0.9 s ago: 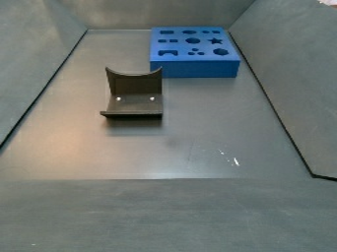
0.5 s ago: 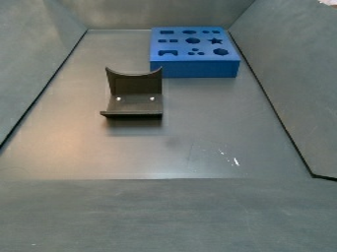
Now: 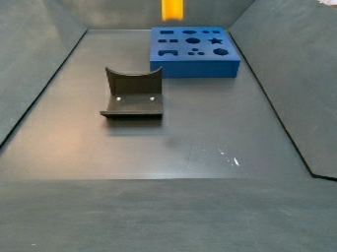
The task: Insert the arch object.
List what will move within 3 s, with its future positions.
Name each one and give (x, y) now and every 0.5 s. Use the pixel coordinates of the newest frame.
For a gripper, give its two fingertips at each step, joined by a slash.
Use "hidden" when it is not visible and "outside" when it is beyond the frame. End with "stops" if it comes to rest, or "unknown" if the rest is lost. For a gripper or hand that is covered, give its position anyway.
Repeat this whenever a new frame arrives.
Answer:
orange arch peg: (172, 3) (172, 25) (170, 28) (169, 31) (168, 36) (168, 43) (168, 49)
robot gripper: outside (160, 21)/(184, 21) (158, 24)/(182, 24) (157, 27)/(181, 26) (157, 32)/(180, 32) (157, 40)/(180, 39) (157, 47)/(180, 46)

